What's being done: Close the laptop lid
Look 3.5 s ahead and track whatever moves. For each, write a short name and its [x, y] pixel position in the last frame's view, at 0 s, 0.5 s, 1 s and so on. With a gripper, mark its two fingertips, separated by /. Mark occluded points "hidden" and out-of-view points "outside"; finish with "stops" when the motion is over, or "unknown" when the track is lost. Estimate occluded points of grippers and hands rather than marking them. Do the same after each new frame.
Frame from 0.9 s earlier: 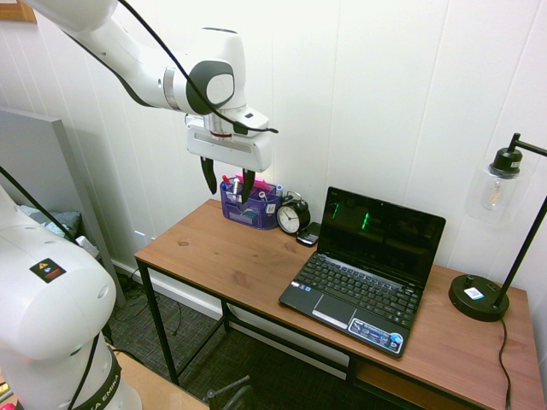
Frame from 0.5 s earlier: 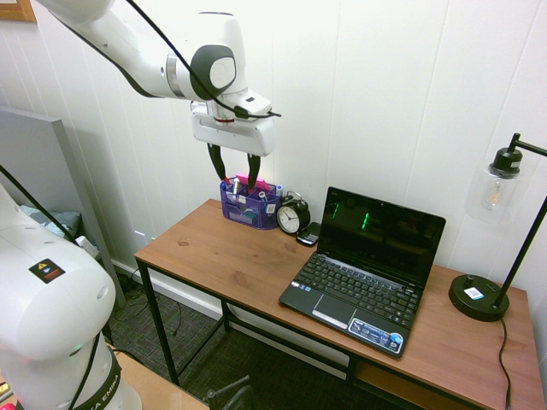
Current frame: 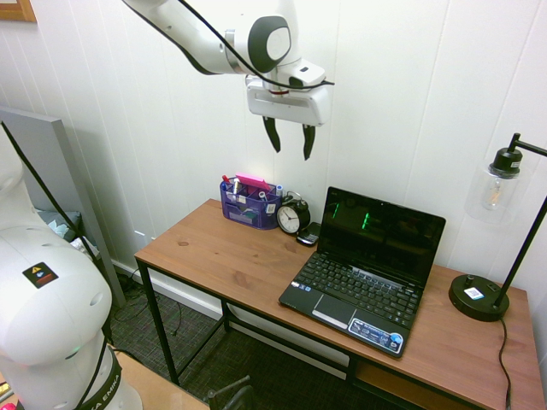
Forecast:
black laptop: [366, 269] [366, 269] [366, 269] [366, 269] [365, 270] [364, 271] [362, 276] [356, 293]
gripper: [304, 157]/[278, 149] [351, 162]/[325, 154] [385, 177]/[358, 169] [397, 195]/[370, 185] [392, 205]/[373, 197] [386, 212]/[377, 208] [374, 228]/[373, 228] [367, 256]/[367, 256]

